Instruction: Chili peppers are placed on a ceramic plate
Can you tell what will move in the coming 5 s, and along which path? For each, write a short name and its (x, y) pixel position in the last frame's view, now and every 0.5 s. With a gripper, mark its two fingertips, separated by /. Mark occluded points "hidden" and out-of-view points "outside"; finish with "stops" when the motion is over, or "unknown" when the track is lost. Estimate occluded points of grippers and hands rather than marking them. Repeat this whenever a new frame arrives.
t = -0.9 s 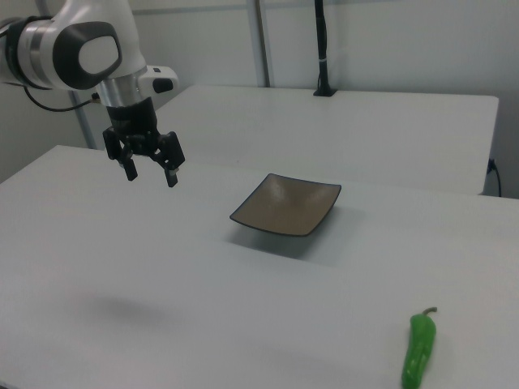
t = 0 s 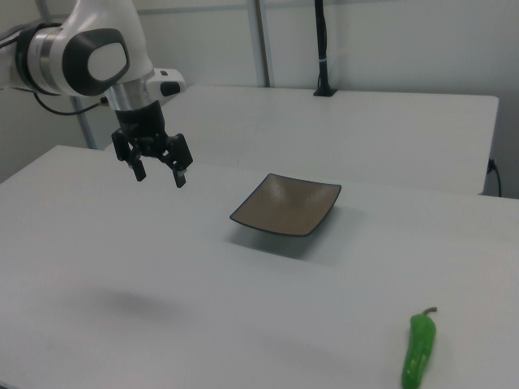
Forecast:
gripper: (181, 185)/(145, 179) (190, 182)/(153, 178) (215, 179)/(177, 179) (253, 182)/(213, 182) (295, 200)/(256, 201) (333, 221)/(293, 222) (353, 254)/(312, 252) (388, 284)/(344, 282) (416, 308)/(371, 305) (436, 331)/(388, 328) (445, 342)/(397, 339)

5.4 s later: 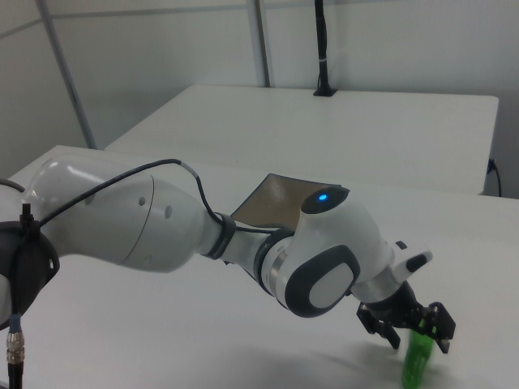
green chili pepper: (419, 349) (420, 350) (413, 332) (392, 292) (361, 249) (330, 226) (300, 202) (284, 197) (286, 212) stops
gripper: (447, 348)/(401, 345) (437, 353)/(415, 352) (433, 344)/(411, 342) (410, 293)/(390, 290) (368, 250)/(351, 244) (329, 216)/(316, 208) (299, 197)/(287, 189) (288, 201)/(276, 191) (295, 200)/(270, 181) (266, 202)/(237, 187) (222, 195)/(184, 188)

